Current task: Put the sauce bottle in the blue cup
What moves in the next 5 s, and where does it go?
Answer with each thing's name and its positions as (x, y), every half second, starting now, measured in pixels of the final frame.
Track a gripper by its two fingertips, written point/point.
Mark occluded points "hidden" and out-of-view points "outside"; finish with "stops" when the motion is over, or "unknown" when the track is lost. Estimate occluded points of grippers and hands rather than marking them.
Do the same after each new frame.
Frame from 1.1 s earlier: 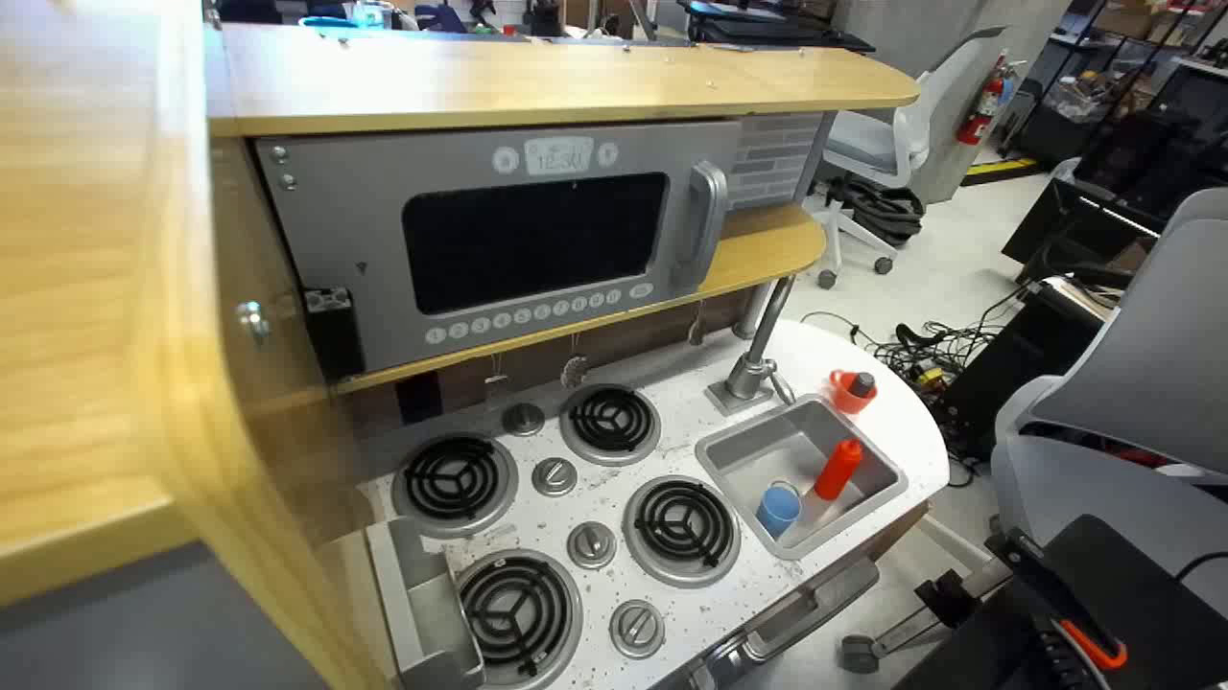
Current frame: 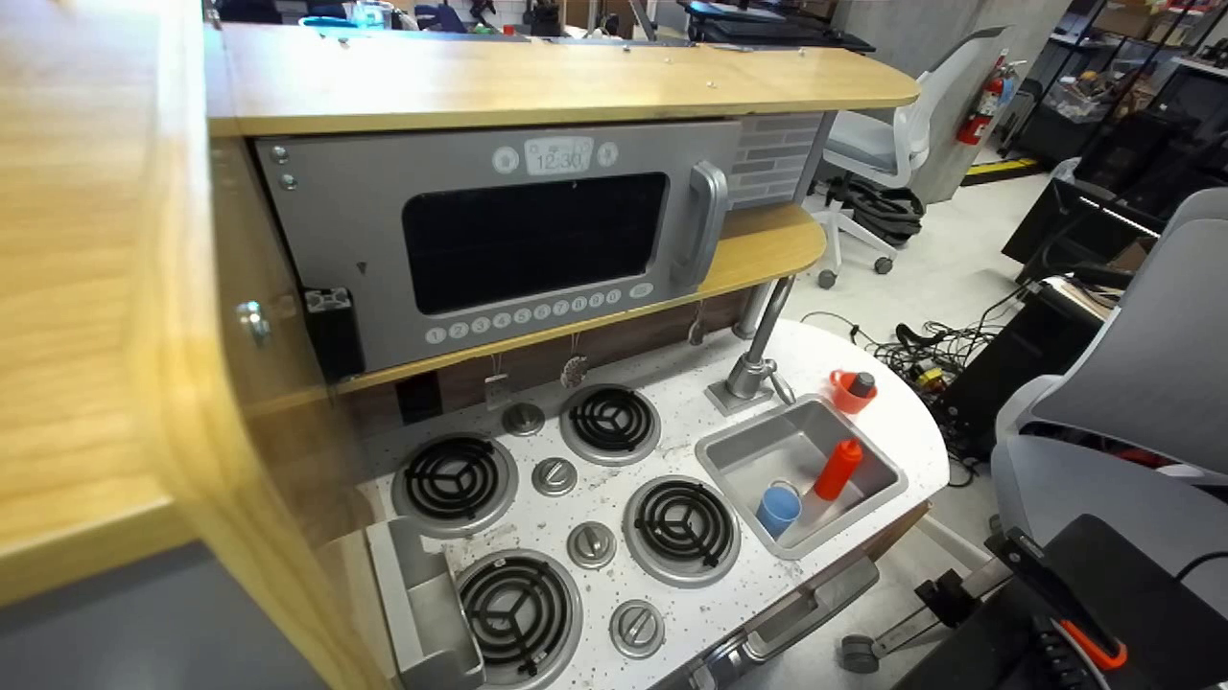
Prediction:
gripper: outside outside outside outside (1201, 449)/(1175, 511) (1114, 477)/(1077, 524) (1034, 447)/(996, 488) (977, 431)/(939, 468) (931, 430)/(895, 467) (890, 442)/(856, 481) (873, 446)/(840, 484)

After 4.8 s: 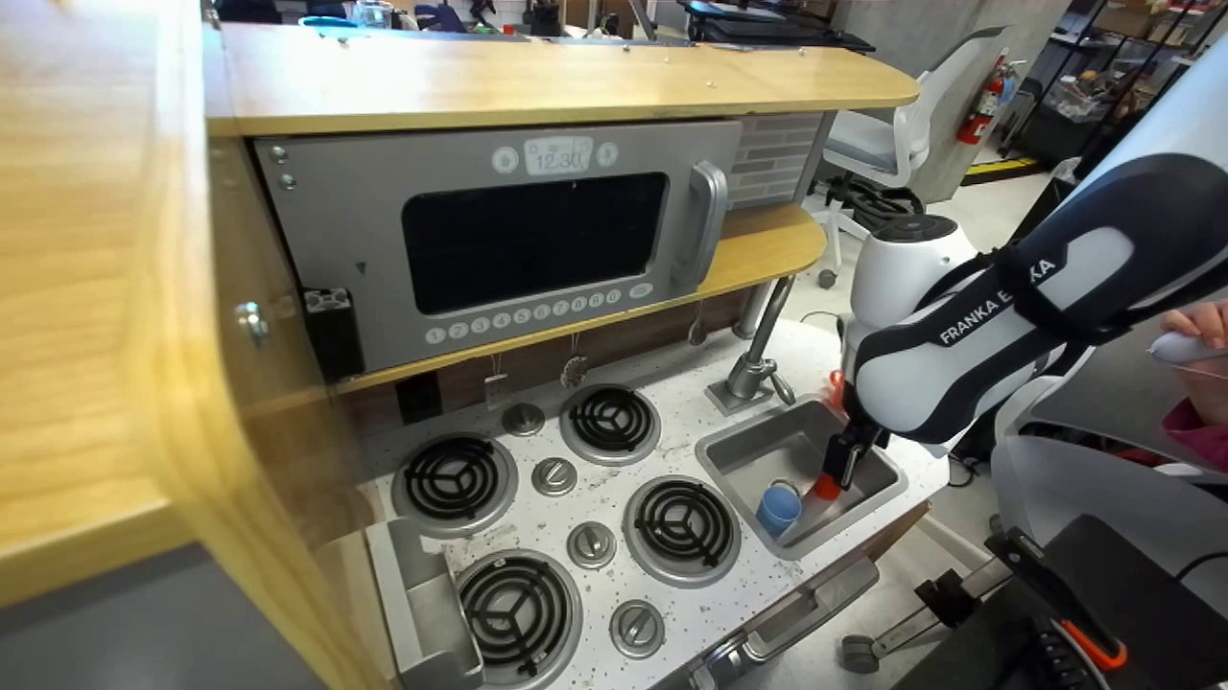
red sauce bottle: (838, 470) (837, 469) (837, 460) (853, 453) (866, 442) (852, 453) (832, 475) (804, 484) (792, 482) (785, 488) (778, 496)
gripper: (878, 445)/(844, 484) (863, 454)/(838, 484) (851, 455)/(838, 470) (864, 462)/(852, 479) (886, 429)/(873, 447) (869, 443)/(859, 463) (848, 463)/(841, 485) (818, 473)/(813, 497) (803, 465)/(798, 489) (808, 479)/(803, 503) (865, 465)/(849, 514)

